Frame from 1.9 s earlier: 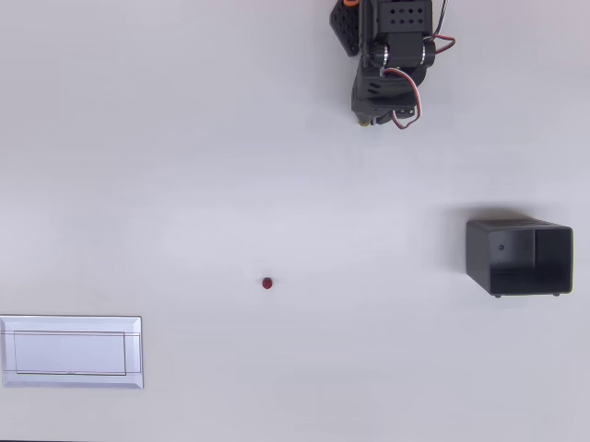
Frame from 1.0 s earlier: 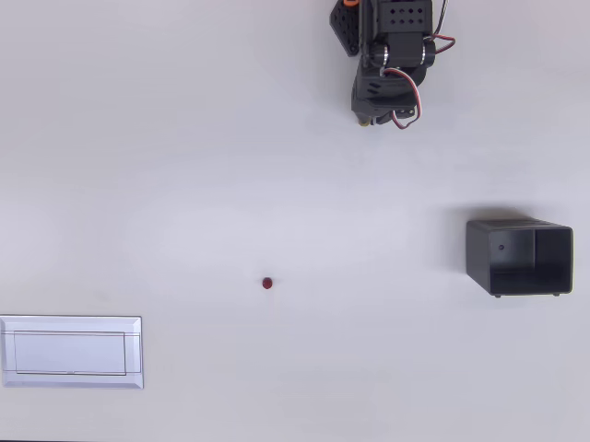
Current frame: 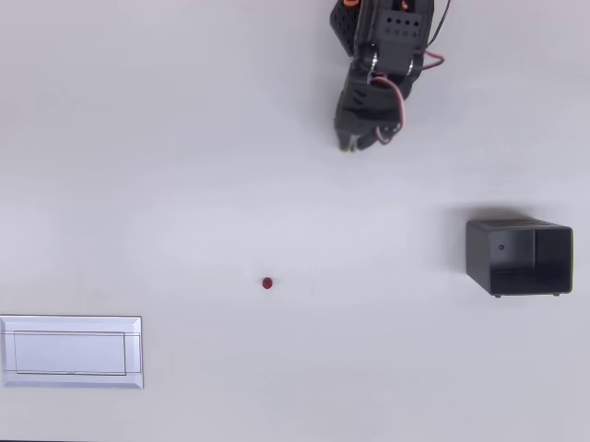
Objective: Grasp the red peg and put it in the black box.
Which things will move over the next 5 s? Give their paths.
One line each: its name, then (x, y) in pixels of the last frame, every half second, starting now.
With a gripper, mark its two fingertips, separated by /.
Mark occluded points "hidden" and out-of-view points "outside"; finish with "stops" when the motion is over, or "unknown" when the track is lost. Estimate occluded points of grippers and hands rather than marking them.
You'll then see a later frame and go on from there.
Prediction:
black robot gripper: (346, 151)/(352, 151) (316, 166)/(337, 173) (305, 187)/(341, 201) (294, 209)/(328, 222) (283, 230)/(316, 243) (274, 250)/(305, 262) (266, 268)/(297, 281) (259, 282)/(290, 296) (257, 285)/(289, 298) (257, 285)/(274, 293) (258, 281)/(272, 287)

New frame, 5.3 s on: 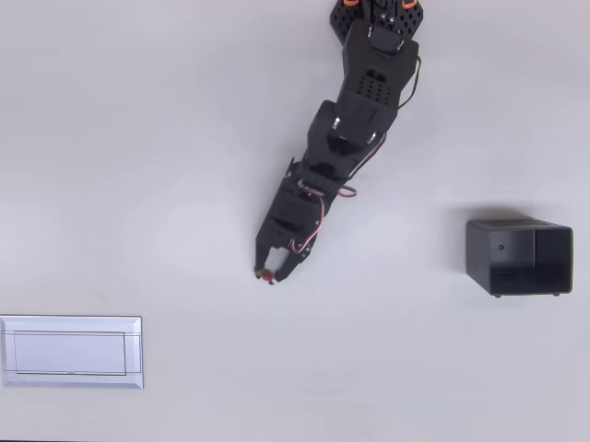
red peg: (267, 274) (324, 287) (436, 293) (477, 285) (501, 272) (525, 260) (494, 250) stops
black robot gripper: (258, 278)/(271, 284) (315, 292)/(331, 295) (427, 301)/(445, 299) (474, 298)/(495, 292) (506, 292)/(528, 283) (537, 286)/(562, 274) (536, 286)/(566, 268) (497, 266)/(518, 256) (437, 227)/(446, 224) (379, 155)/(385, 154) (366, 126)/(373, 125)

